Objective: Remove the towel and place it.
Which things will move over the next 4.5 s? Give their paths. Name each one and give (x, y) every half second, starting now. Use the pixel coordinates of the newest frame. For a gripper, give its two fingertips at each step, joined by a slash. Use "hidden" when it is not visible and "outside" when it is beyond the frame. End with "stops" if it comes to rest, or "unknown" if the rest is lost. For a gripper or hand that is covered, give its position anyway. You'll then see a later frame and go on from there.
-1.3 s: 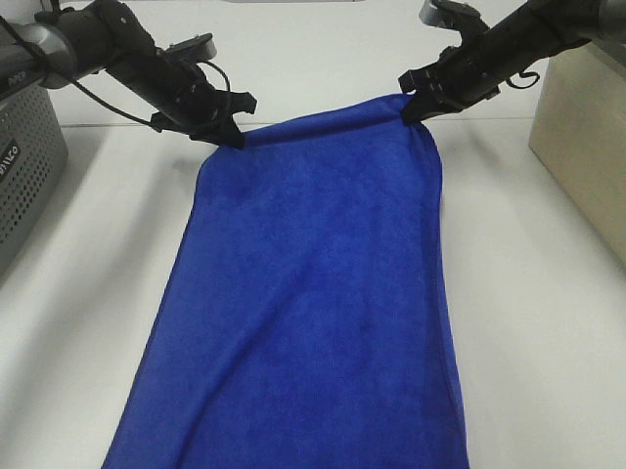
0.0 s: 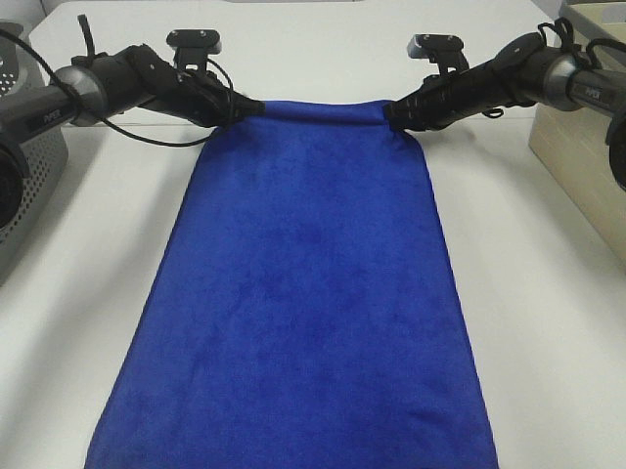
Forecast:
left gripper: (261, 112)/(264, 107) (262, 130)/(265, 124) (257, 122)/(260, 116) (251, 112)/(257, 103) (220, 98)/(232, 76) outside outside outside outside outside
right gripper: (385, 111)/(390, 121) (385, 110)/(390, 119) (385, 119)/(389, 128) (390, 101)/(411, 107) (431, 89)/(473, 84) outside outside outside outside outside

